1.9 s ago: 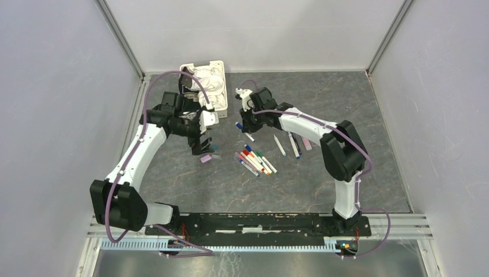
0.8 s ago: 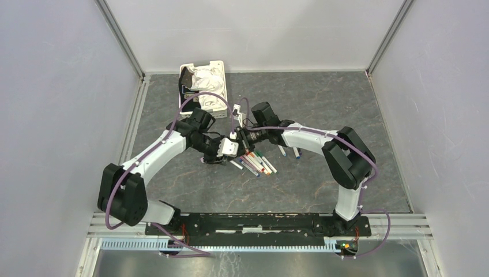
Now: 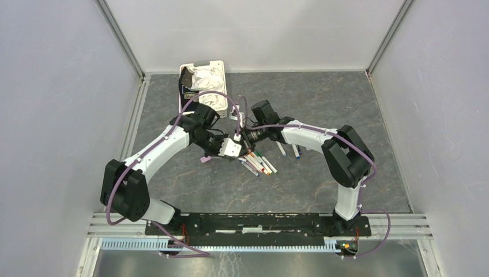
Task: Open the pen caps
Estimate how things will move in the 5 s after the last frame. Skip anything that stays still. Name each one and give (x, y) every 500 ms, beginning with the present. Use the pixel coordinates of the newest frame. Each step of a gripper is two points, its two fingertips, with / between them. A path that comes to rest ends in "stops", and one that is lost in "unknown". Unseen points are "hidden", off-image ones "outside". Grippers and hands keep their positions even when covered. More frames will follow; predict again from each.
white marker with blue tip: hidden (264, 159) (298, 142) (300, 143) (300, 143) (300, 143) hidden (300, 143) hidden (300, 143) (300, 143)
white marker with green tip: (269, 164) (269, 164) (269, 164) (269, 164) (269, 164) (269, 164) (269, 164) (270, 163) (271, 159) (258, 156) (250, 160)
robot's left gripper: (227, 154)/(226, 156) (213, 141)/(212, 143) (221, 142)/(221, 146) (222, 141)/(222, 149) (225, 108)/(228, 124) (210, 90)/(222, 109) (206, 96)/(219, 114) (210, 104)/(221, 121) (216, 116)/(222, 135) (233, 136)/(230, 158) (235, 144)/(230, 160)
robot's right gripper: (231, 159)/(231, 159) (255, 162)/(255, 162) (294, 136)/(294, 136) (298, 138)/(299, 138) (296, 135)/(303, 134) (269, 141)/(275, 138) (269, 161)/(271, 159) (271, 163)/(273, 162) (271, 161)/(272, 160) (251, 149)/(252, 148) (247, 161)/(248, 161)

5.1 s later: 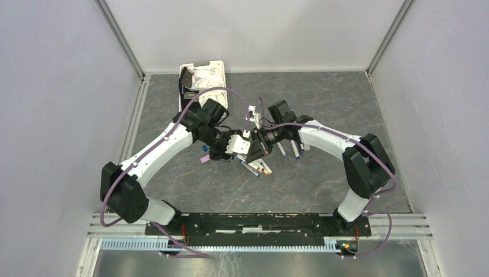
white marker with green tip: (248, 161) (250, 161) hidden hidden hidden (266, 169) (284, 151) (292, 143) (288, 142) (285, 144) hidden
robot's left gripper: (235, 147)/(230, 161) (234, 156)/(233, 160) (234, 159)/(233, 161) (233, 157)/(229, 164) (231, 161)/(231, 161) (215, 147)/(215, 147) (223, 141)/(223, 142) (226, 140)/(226, 147) (226, 99)/(231, 117) (217, 95)/(226, 115) (211, 90)/(223, 111)
robot's right gripper: (247, 161)/(247, 160) (244, 160)/(245, 159) (236, 165)/(237, 164) (234, 167)/(234, 166) (234, 167)/(234, 166) (249, 171)/(250, 171) (277, 139)/(278, 139) (288, 135)/(289, 135) (284, 137)/(286, 137) (280, 133)/(287, 131) (259, 146)/(263, 143)

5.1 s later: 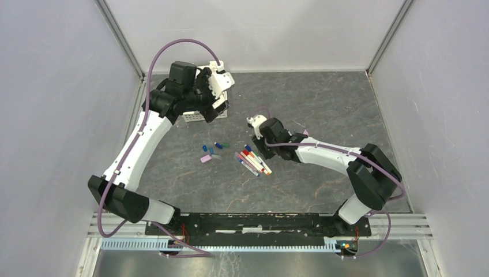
white marker with light green tip: (264, 165) (264, 165) (263, 166) (263, 166) (264, 165) (264, 163) (261, 157) (251, 158) (245, 163) stops
light green pen cap: (255, 155) (255, 155) (255, 156) (255, 156) (256, 156) (256, 155) (252, 148) (240, 150) (233, 157) hidden hidden
robot's left gripper: (211, 90)/(223, 111) (214, 97)/(224, 117) (214, 102)/(224, 123) (214, 104)/(223, 125) (214, 107)/(223, 128) (214, 107)/(223, 128) (219, 120)/(224, 140) (231, 134)/(229, 155) (236, 150)/(232, 163) (234, 164)/(233, 165) (236, 161)/(236, 161)
robot's right gripper: (260, 151)/(264, 149) (263, 159)/(266, 157) (263, 161)/(267, 158) (265, 160)/(271, 155) (262, 164)/(269, 159) (264, 165)/(267, 163) (270, 159)/(270, 159) (250, 157)/(250, 157) (246, 164)/(246, 164) (245, 164)/(245, 164) (238, 165)/(239, 165)

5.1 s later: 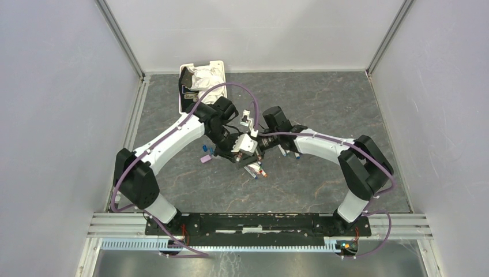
white marker with light green tip: (248, 161) (258, 160) (278, 157) (294, 146) (294, 147) hidden hidden hidden (294, 147) hidden hidden
robot's left gripper: (236, 161)/(236, 161) (239, 150)/(239, 151) (216, 137)/(216, 137) (222, 141)/(222, 142) (223, 137)/(224, 144) (219, 104)/(223, 116) (201, 89)/(216, 104) (202, 100)/(216, 114) (203, 104)/(217, 118) (205, 109)/(217, 123) (206, 112)/(217, 126)
robot's right gripper: (239, 166)/(239, 165) (245, 158)/(245, 158) (271, 152)/(272, 151) (287, 132)/(288, 132) (286, 135)/(288, 135) (285, 138)/(290, 137) (261, 145)/(270, 139) (252, 146)/(269, 134) (255, 138)/(269, 131) (254, 146)/(260, 142) (255, 155)/(259, 152)

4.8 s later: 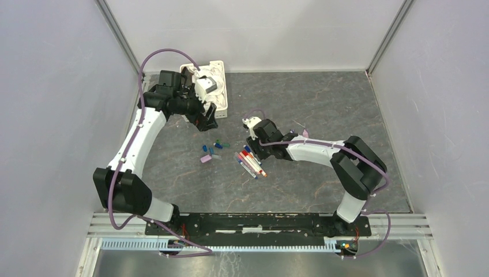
white marker with blue tip: (254, 156) (255, 155) (252, 156) (245, 157) (241, 158) hidden hidden (269, 151) (281, 143) stops
blue pen cap: (247, 148) (247, 148) (244, 148) (236, 150) (231, 151) hidden hidden hidden hidden hidden (219, 153)
robot's left gripper: (206, 112)/(217, 126) (205, 114)/(216, 129) (209, 127)/(215, 144) (220, 134)/(220, 154) (230, 146)/(227, 161) (228, 153)/(228, 155) (231, 149)/(230, 151) (211, 140)/(211, 142) (221, 150)/(221, 153) (222, 146)/(221, 156) (225, 119)/(226, 140)
robot's right gripper: (255, 154)/(260, 150) (255, 156)/(259, 153) (257, 154)/(257, 153) (246, 149)/(246, 149) (237, 156)/(237, 156) (230, 159)/(232, 157) (235, 157)/(235, 157) (264, 156)/(264, 156) (283, 139)/(283, 139) (284, 139)/(286, 138) (284, 138)/(288, 136)

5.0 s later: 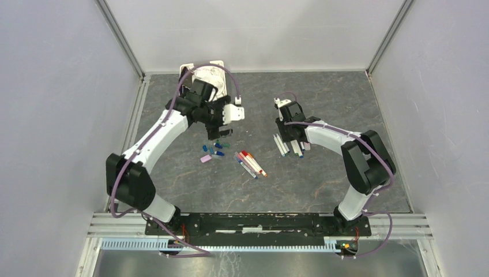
white marker with orange tip: (258, 167) (258, 167) (258, 167) (260, 165) (255, 159) (246, 158) (241, 160) (241, 159) (249, 161) (273, 155) (283, 147)
orange pen cap: (250, 156) (250, 156) (250, 156) (250, 156) (244, 150) (234, 150) (230, 152) hidden hidden hidden hidden
robot's left gripper: (225, 115)/(226, 136) (217, 103)/(223, 126) (217, 112)/(222, 134) (217, 114)/(222, 135) (222, 129)/(223, 150) (231, 142)/(227, 162) (231, 154)/(229, 160) (229, 159)/(229, 160) (226, 150)/(226, 151) (207, 140)/(207, 141) (209, 136)/(210, 140)
robot's right gripper: (284, 137)/(288, 136) (258, 150)/(262, 147) (256, 162)/(259, 160) (258, 163)/(259, 162) (261, 153)/(261, 153) (243, 158)/(243, 158) (238, 158)/(238, 158) (234, 162)/(234, 161) (240, 159)/(240, 159) (269, 154)/(269, 154) (284, 138)/(284, 138)

